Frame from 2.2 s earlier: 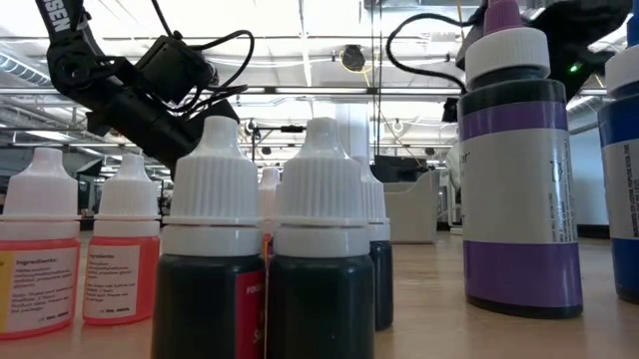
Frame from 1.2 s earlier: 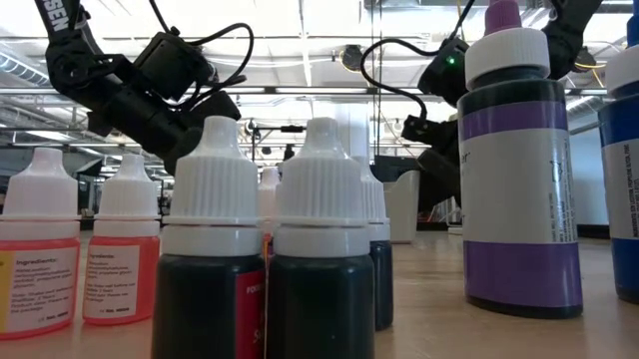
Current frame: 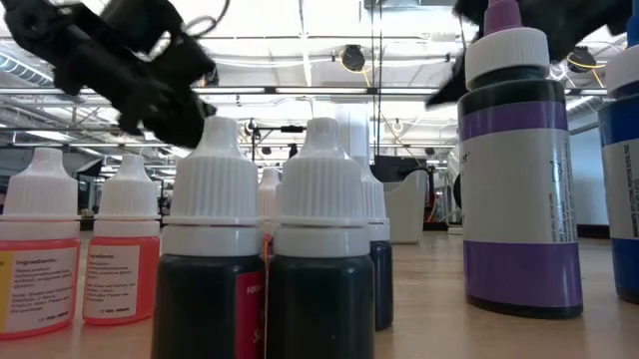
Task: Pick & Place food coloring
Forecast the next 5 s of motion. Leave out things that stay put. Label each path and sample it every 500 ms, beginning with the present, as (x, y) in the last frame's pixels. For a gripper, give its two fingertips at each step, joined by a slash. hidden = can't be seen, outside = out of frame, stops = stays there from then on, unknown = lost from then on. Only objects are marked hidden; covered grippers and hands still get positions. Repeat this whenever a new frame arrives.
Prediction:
large blue food coloring bottle: (637, 158) (637, 158) (637, 158) (637, 158) (637, 158) (637, 158) (633, 157) (615, 136) (557, 42) (376, 48) (360, 88)
robot's left gripper: (241, 152)/(240, 153) (194, 103)/(190, 103) stops
robot's right gripper: (426, 101)/(426, 101) outside outside outside/(564, 53) outside/(557, 79) outside/(544, 114) outside/(526, 131) outside/(566, 118) outside (373, 16)/(373, 25) (331, 99)/(337, 103)

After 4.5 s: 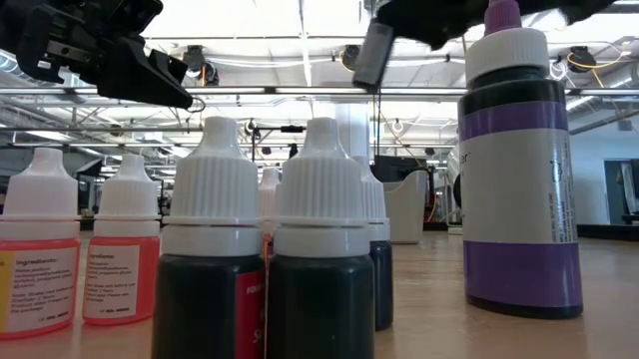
large blue food coloring bottle: (376, 48) (360, 88) (343, 128) (332, 152) hidden hidden hidden hidden hidden hidden hidden
robot's right gripper: (373, 16)/(373, 25) (331, 99)/(337, 103) (323, 128)/(329, 131) (319, 155)/(325, 157) (319, 173)/(325, 174) (315, 171)/(322, 173) (317, 176)/(324, 177) (317, 175)/(324, 176) (311, 190)/(318, 191) (309, 184)/(319, 185) (322, 115)/(331, 121)

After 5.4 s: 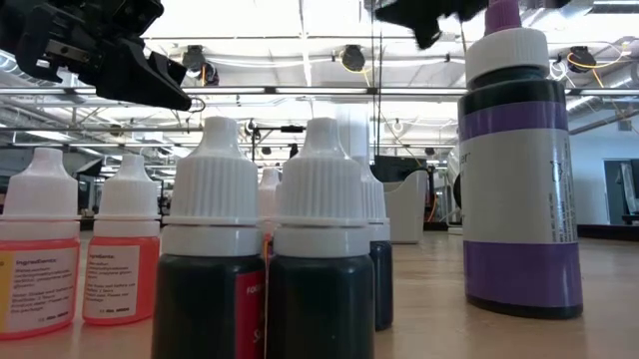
large purple food coloring bottle: (517, 166) (517, 166) (517, 166) (517, 166) (517, 166) (517, 166) (517, 166) (517, 166) (499, 137) (454, 67) (379, 93)
robot's left gripper: (193, 106)/(190, 105) (190, 108)/(186, 108) (255, 95)/(254, 94) (350, 16)/(345, 5) (461, 50)/outside (518, 88)/outside (515, 93)/(516, 5) (527, 105)/(526, 12) (527, 94)/(525, 36) (481, 14)/outside (370, 62)/(380, 56)
robot's right gripper: outside/(376, 15) (425, 29)/(420, 31) (430, 69)/(430, 69) (428, 67)/(428, 67) stops

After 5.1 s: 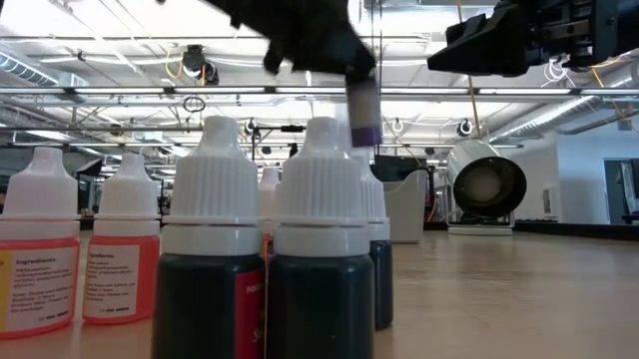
robot's left gripper: (364, 73)/(376, 68) (341, 108)/(353, 106) (336, 128)/(348, 128) (336, 144)/(348, 145) (335, 169)/(347, 171) (330, 165)/(355, 168) (270, 41)/(290, 42) (180, 112)/(181, 112) (205, 74)/(205, 74) (199, 78)/(199, 78) (200, 78)/(199, 78)
robot's right gripper: (428, 63)/(428, 63) (427, 60)/(427, 60) (427, 60)/(427, 60) (427, 60)/(427, 60) (427, 60)/(427, 60) (428, 62)/(427, 62) (429, 65)/(429, 65) (427, 60)/(427, 60) (426, 57)/(426, 57) outside outside

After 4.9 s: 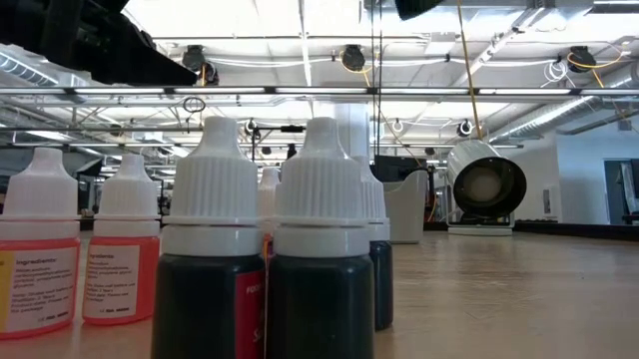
robot's right gripper: outside (361, 33)/(353, 39) (359, 120)/(340, 127) (346, 176)/(335, 180) (347, 209)/(335, 208) (349, 223)/(337, 220) (349, 230)/(340, 229) (339, 165)/(334, 167) (347, 85)/(349, 86) (360, 144)/(363, 144) (360, 155)/(362, 156)

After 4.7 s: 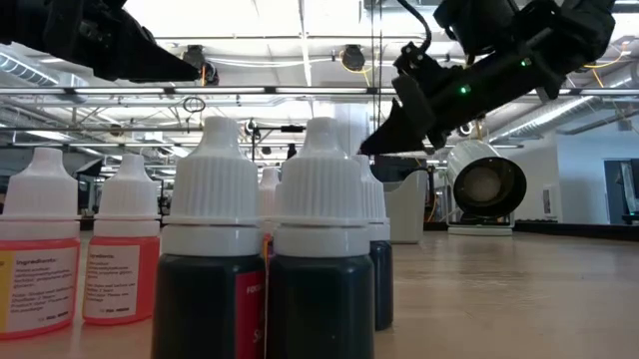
robot's left gripper: (202, 73)/(201, 73) (209, 80)/(208, 80) (207, 87)/(206, 87) (193, 106)/(191, 105) (174, 131)/(171, 130) (118, 167)/(115, 165) (64, 201)/(58, 200) (76, 156)/(72, 153) (80, 188)/(69, 185) (89, 231)/(69, 233) (105, 254)/(90, 262)
robot's right gripper: (363, 153)/(366, 154) (356, 181)/(357, 182) (355, 170)/(355, 170) (362, 87)/(362, 87) (363, 83)/(363, 83) (363, 84)/(363, 84) (362, 82)/(362, 82) (362, 82)/(362, 82) (363, 85)/(363, 85) (361, 80)/(361, 80) (361, 80)/(361, 80)

